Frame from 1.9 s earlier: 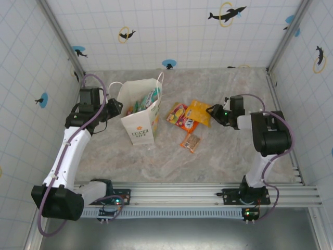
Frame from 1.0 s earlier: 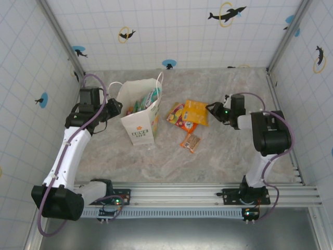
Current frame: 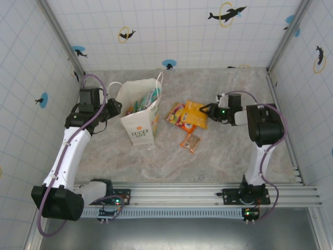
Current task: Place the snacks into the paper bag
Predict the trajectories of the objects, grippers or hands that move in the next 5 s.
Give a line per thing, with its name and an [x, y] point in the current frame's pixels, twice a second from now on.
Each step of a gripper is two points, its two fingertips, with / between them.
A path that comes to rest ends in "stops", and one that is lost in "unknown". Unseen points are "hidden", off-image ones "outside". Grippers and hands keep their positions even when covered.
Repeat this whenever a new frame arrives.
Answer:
yellow snack pouch: [195, 114] [196, 113] [195, 91] [162, 77] [145, 74] [139, 92] [137, 102] stops
robot's right gripper: [200, 109]/[203, 112] [203, 109]/[203, 109] [203, 89]/[204, 89] [175, 72]/[176, 72] [152, 76]/[152, 76] [143, 78]/[151, 77] [156, 82]/[165, 81] [188, 125]/[196, 125] [197, 143]/[204, 146] [194, 139]/[199, 142] [194, 139]/[194, 139]

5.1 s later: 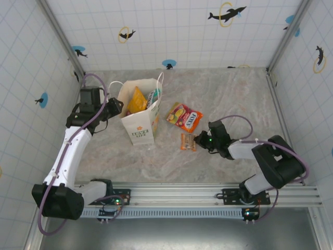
small clear and orange snack packet: [189, 142] [188, 118] [161, 78] [138, 81] [134, 101] [130, 111] stops
robot's right gripper: [194, 138]/[195, 138] [193, 116]/[193, 116] [168, 73]/[168, 73] [140, 75]/[140, 75] [130, 82]/[136, 81] [156, 90]/[164, 89] [193, 109]/[200, 110] [191, 107]/[198, 108] [191, 107]/[196, 108] [189, 120]/[194, 122] [185, 123]/[189, 124]

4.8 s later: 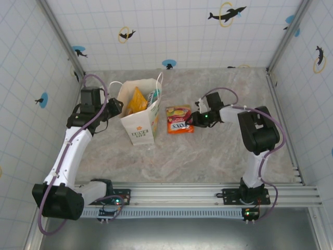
orange Fox's candy bag: [180, 119] [177, 118] [184, 114] [189, 109] [171, 100] [153, 92] [134, 83] [136, 89] [138, 95] [139, 99] [139, 98]
robot's right gripper: [185, 123]/[191, 124] [186, 123]/[187, 124] [191, 115]/[191, 115] [191, 101]/[191, 101] [186, 85]/[186, 85] [159, 51]/[159, 51] [133, 72]/[133, 72] [134, 82]/[134, 82] [142, 80]/[150, 76] [153, 84]/[161, 80] [159, 86]/[167, 85]

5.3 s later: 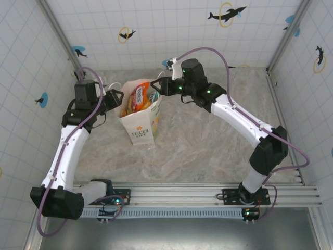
yellow snack pouch: [142, 104] [142, 104] [149, 102] [164, 99] [177, 102] stops
small clear and orange snack packet: [124, 113] [125, 112] [132, 111] [148, 107] [160, 109] stops
orange Fox's candy bag: [138, 98] [139, 99] [146, 97] [161, 93] [175, 98] stops
white paper bag: [139, 110] [140, 110] [147, 109] [163, 104] [175, 109] stops
robot's left gripper: [117, 97]/[123, 94] [116, 88]/[118, 88] [118, 84]/[118, 84] [137, 80]/[137, 80] [149, 87]/[152, 86] [143, 81]/[152, 79] [113, 83]/[131, 77] [89, 122]/[107, 114] [92, 135]/[109, 129] [92, 131]/[109, 125] [94, 132]/[111, 126]
robot's right gripper: [152, 84]/[159, 83] [149, 77]/[155, 77] [155, 74]/[155, 74] [175, 67]/[175, 67] [190, 79]/[192, 79] [190, 75]/[197, 76] [205, 78]/[221, 79] [226, 118]/[243, 122] [229, 132]/[246, 135] [225, 130]/[243, 131] [230, 128]/[248, 130]

